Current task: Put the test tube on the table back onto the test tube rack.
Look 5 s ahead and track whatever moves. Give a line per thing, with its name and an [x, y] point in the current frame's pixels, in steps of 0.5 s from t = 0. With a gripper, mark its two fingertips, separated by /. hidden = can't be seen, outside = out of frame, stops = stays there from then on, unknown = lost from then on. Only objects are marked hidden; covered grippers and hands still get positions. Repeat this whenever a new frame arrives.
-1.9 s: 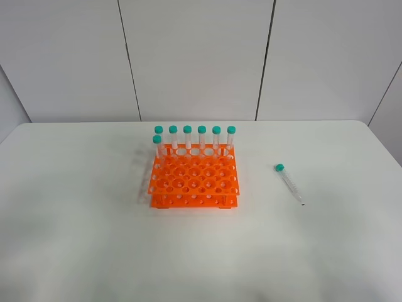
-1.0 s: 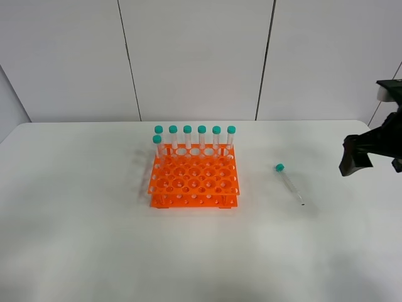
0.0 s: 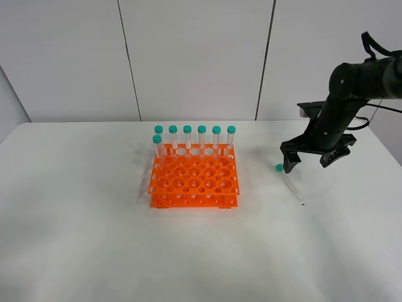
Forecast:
clear test tube with green cap: [290, 183] [290, 183] [290, 183] [291, 179] [298, 159] [312, 145] [325, 156] [260, 168] [209, 176] [206, 170] [202, 164]
right gripper: [287, 172]/[324, 167] [283, 190]/[318, 185] [280, 195]/[314, 189] [280, 192]/[309, 185] [294, 173]/[312, 168] [313, 161]/[321, 157] [326, 174]/[335, 168] [263, 188]/[272, 181] [213, 197]/[223, 189] [208, 191]/[217, 183] [202, 185]/[212, 177]

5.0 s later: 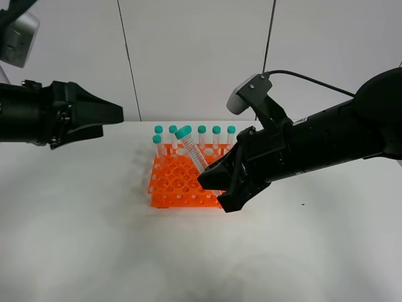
left gripper: [122, 115]/[102, 131] [182, 111]/[164, 130] [199, 121]/[179, 138] [198, 123]/[180, 138] [196, 126]/[181, 138] [193, 129]/[183, 137] stops
right gripper: [202, 185]/[212, 177] [202, 182]/[211, 175] [201, 185]/[210, 177] [200, 187]/[210, 179] [200, 186]/[210, 178] [199, 186]/[210, 178] [205, 181]/[222, 173] [215, 174]/[242, 167] [237, 166]/[273, 159] [296, 150]/[340, 143] [324, 151]/[373, 143]

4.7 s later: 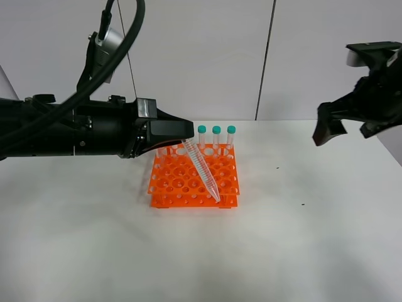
clear test tube with green cap: [200, 165] [200, 165] [200, 165] [200, 165] [200, 165] [196, 152] [171, 127] [140, 129] [157, 131] [173, 134] [174, 139]
left gripper: [193, 130]/[183, 137] [193, 130]/[183, 137] [193, 130]/[183, 137] [193, 130]/[183, 137] [193, 130]/[183, 137] [185, 113]/[175, 122] [160, 87]/[150, 96] [143, 102]/[134, 105] [165, 109]/[155, 108] [187, 116]/[176, 112] [187, 121]/[176, 117]
right gripper: [317, 145]/[365, 137] [328, 154]/[378, 147] [357, 202]/[393, 196] [386, 253]/[401, 249] outside outside outside outside outside outside outside

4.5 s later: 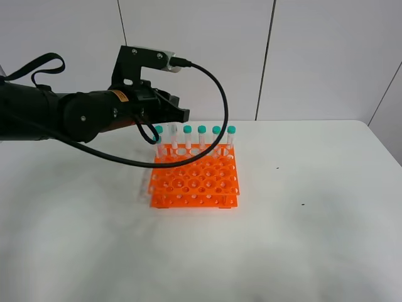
clear test tube with green cap: [173, 134] [174, 139] [174, 144] [174, 150] [174, 153] [174, 155] [174, 160] [174, 162] [174, 161] [173, 157] [173, 157]
left gripper: [187, 116]/[176, 112] [187, 121]/[176, 117] [187, 127]/[176, 122] [187, 133]/[176, 128] [188, 137]/[177, 132] [188, 140]/[177, 135] [190, 148]/[178, 143] [190, 151]/[178, 146] [189, 144]/[178, 137] [187, 124]/[178, 114] [172, 105]/[159, 92]

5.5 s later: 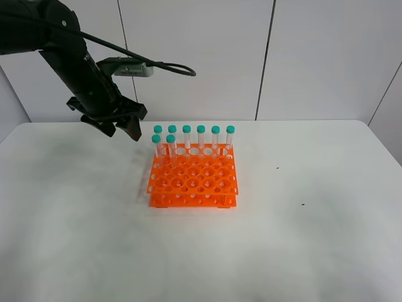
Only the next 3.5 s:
left gripper: [137, 140]/[111, 136] [89, 139]/[60, 138] outside outside outside outside outside outside

